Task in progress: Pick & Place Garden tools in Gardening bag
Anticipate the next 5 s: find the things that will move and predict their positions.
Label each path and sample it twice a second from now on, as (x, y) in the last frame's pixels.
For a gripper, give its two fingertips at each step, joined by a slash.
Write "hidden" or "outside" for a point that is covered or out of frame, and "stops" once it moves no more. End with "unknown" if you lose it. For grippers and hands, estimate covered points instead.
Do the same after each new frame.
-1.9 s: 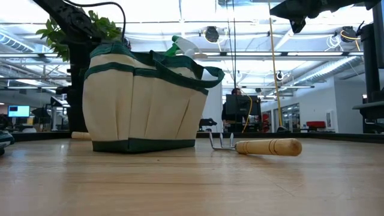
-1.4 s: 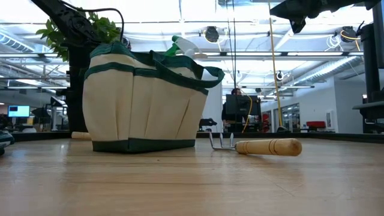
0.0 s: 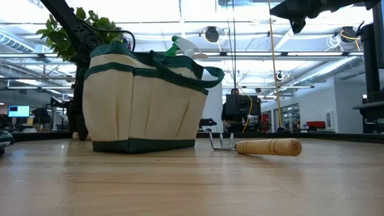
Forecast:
wooden-handled hand cultivator: (102, 135) (103, 120) hidden hidden (127, 1) (127, 0) (133, 0) (151, 0) (158, 0) stops
robot's left gripper: (74, 141)/(77, 142) (78, 123)/(82, 122) (93, 82)/(97, 78) (115, 36)/(117, 29) outside outside outside outside outside stops
robot's right gripper: (267, 7)/(267, 7) (266, 4)/(266, 4) outside outside outside outside outside outside outside (158, 6)/outside (157, 2)/outside

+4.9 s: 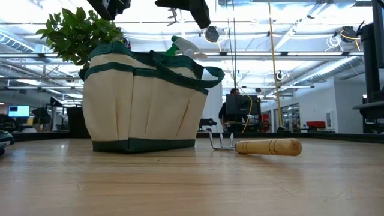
wooden-handled hand cultivator: (157, 0) (158, 0) (171, 2) (187, 1) (198, 0) hidden hidden (137, 9) (139, 17) (141, 24) hidden
robot's left gripper: outside outside outside (148, 3)/outside (125, 27)/(125, 7) (108, 36)/(106, 21) (93, 34)/(89, 19) (80, 37)/(72, 21) (70, 56)/(58, 39) stops
robot's right gripper: (157, 3)/outside outside (161, 1)/outside (178, 2)/outside outside outside outside outside (131, 7)/(134, 12) (131, 8)/(134, 13) (131, 9)/(135, 17)

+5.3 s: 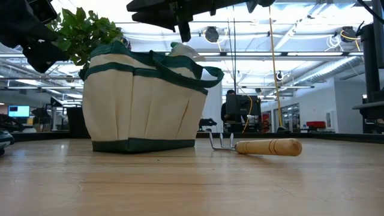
robot's left gripper: (70, 59)/(58, 42) (72, 57)/(62, 39) (72, 56)/(64, 35) (71, 56)/(64, 34) (76, 56)/(68, 37) (81, 57)/(77, 40) (83, 58)/(81, 41) (87, 45)/(84, 25) (88, 42)/(84, 23) stops
robot's right gripper: (131, 9)/(135, 17) outside outside (192, 27)/(194, 31) (197, 54)/(199, 57) (196, 87)/(197, 89) (191, 92)/(193, 95) (189, 101)/(192, 105) (184, 105)/(187, 109) (186, 109)/(190, 114) (186, 120)/(190, 124)

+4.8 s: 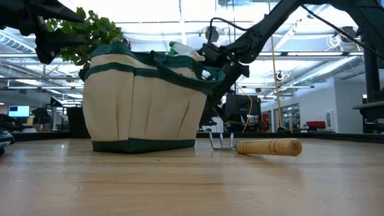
robot's left gripper: (88, 42)/(84, 22) (88, 41)/(84, 21) (89, 39)/(85, 19) (89, 39)/(85, 19) (89, 37)/(85, 17) (89, 37)/(85, 17) (89, 37)/(85, 16) (89, 38)/(85, 18) (90, 40)/(87, 20) (95, 40)/(94, 20) (96, 34)/(94, 14)
robot's right gripper: (186, 118)/(191, 122) (184, 120)/(189, 123) (186, 121)/(190, 124) (186, 136)/(191, 139) (189, 141)/(194, 143) (198, 142)/(201, 143) (198, 140)/(201, 141) (191, 114)/(195, 116) (190, 117)/(196, 119) (187, 117)/(191, 120) (190, 122)/(189, 122)

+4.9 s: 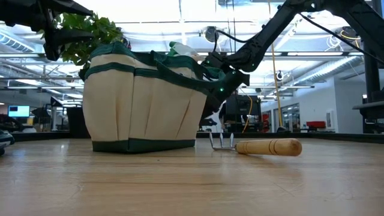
robot's left gripper: (95, 36)/(94, 15) (96, 35)/(94, 15) (97, 23)/(93, 2) (96, 22)/outside (95, 18)/outside (94, 17)/outside (95, 11)/outside stops
robot's right gripper: (190, 121)/(190, 122) (192, 126)/(188, 122) (190, 112)/(186, 111) (189, 122)/(184, 120) (181, 125)/(176, 122) (186, 128)/(180, 124) (188, 127)/(180, 125) (187, 132)/(181, 132) (185, 137)/(182, 137) (186, 139)/(183, 139) (181, 138)/(181, 138)

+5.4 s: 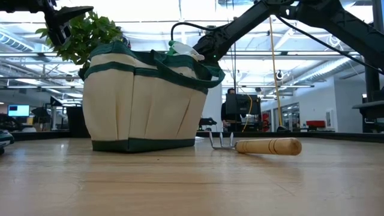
robot's left gripper: (94, 9)/outside (93, 8)/outside (93, 7)/outside (93, 7)/outside (93, 7)/outside (99, 10)/outside (94, 18)/(97, 4) (121, 40)/(126, 27) (143, 63)/(151, 54) (161, 92)/(169, 83) (161, 114)/(171, 105)
robot's right gripper: (181, 138)/(181, 138) (198, 137)/(198, 137) (193, 133)/(193, 133) (183, 123)/(184, 122) (180, 124)/(180, 123) (192, 107)/(193, 108) (192, 83)/(194, 86) (196, 74)/(198, 76) (202, 59)/(203, 60) (209, 48)/(210, 49) (211, 50)/(211, 51)

